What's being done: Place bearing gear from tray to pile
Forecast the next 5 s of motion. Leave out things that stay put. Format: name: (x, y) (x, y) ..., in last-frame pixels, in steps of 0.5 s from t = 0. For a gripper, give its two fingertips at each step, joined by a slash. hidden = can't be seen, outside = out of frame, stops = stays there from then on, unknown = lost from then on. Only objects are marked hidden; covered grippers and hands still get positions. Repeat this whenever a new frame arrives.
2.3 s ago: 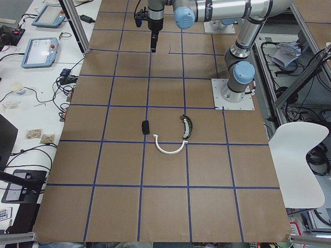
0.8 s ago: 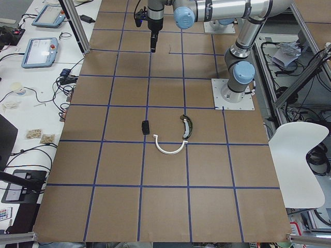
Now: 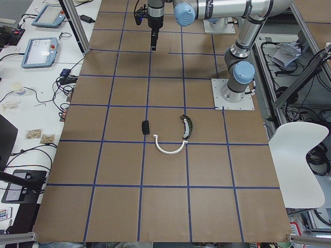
robot's right gripper: outside outside outside outside outside outside outside outside outside outside (152, 12)/(152, 10)

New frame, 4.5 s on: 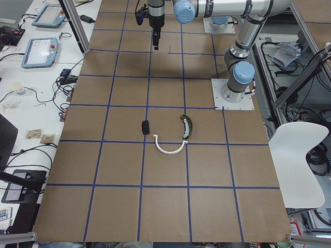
robot's left gripper: (157, 50)/(158, 40) (157, 50)/(158, 39) (157, 51)/(158, 40) (157, 57)/(158, 46) (155, 61)/(156, 51) (148, 60)/(149, 51) (148, 56)/(151, 48) (150, 58)/(154, 50) (152, 61)/(156, 53) (154, 62)/(157, 54) (155, 60)/(156, 57)
robot's right gripper: outside (152, 13)/(152, 11) (155, 34)/(155, 32) (154, 40)/(154, 36) (150, 23)/(151, 15) outside outside outside outside outside outside

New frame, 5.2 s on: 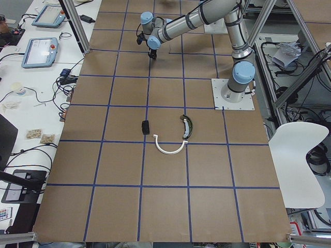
small black bearing gear: (155, 56) (147, 65) (141, 76) (152, 104) (162, 128) (163, 130) (165, 133) stops
robot's left gripper: (154, 59)/(156, 57) (150, 58)/(151, 56) (141, 77)/(141, 75) (149, 109)/(149, 106) (165, 130)/(164, 127) (169, 135)/(168, 132) (167, 133)/(166, 130) (167, 135)/(165, 126) (152, 121)/(153, 108) (139, 94)/(141, 83) (137, 76)/(139, 66)
robot's right gripper: outside outside outside outside outside outside outside (156, 29)/(155, 26) (159, 45)/(157, 43) (156, 46)/(154, 42) (151, 22)/(149, 14)

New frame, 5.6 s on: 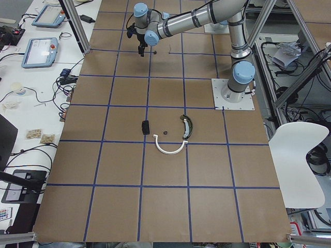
small black bearing gear: (155, 52) (155, 52) (155, 52) (155, 52) (155, 52) (152, 55) (147, 59) (142, 63) (148, 84) (156, 108) (163, 128)
robot's left gripper: (143, 57)/(146, 48) (148, 54)/(152, 46) (151, 55)/(156, 47) (153, 56)/(157, 49) (153, 56)/(156, 50) (154, 55)/(156, 51) (152, 52)/(154, 50) (143, 63)/(144, 61) (141, 95)/(141, 92) (154, 120)/(154, 116) (164, 128)/(164, 124)

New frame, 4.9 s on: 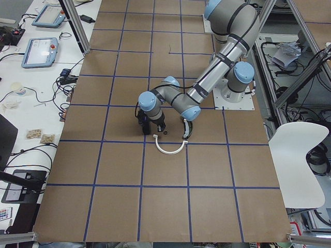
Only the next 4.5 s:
robot's left gripper: (163, 128)/(163, 124) (164, 129)/(164, 125) (165, 130)/(164, 126) (164, 132)/(164, 123) (154, 124)/(153, 111) (142, 95)/(142, 82) (144, 64)/(143, 52) (146, 52)/(147, 41) (149, 50)/(150, 40) (152, 49)/(152, 38)

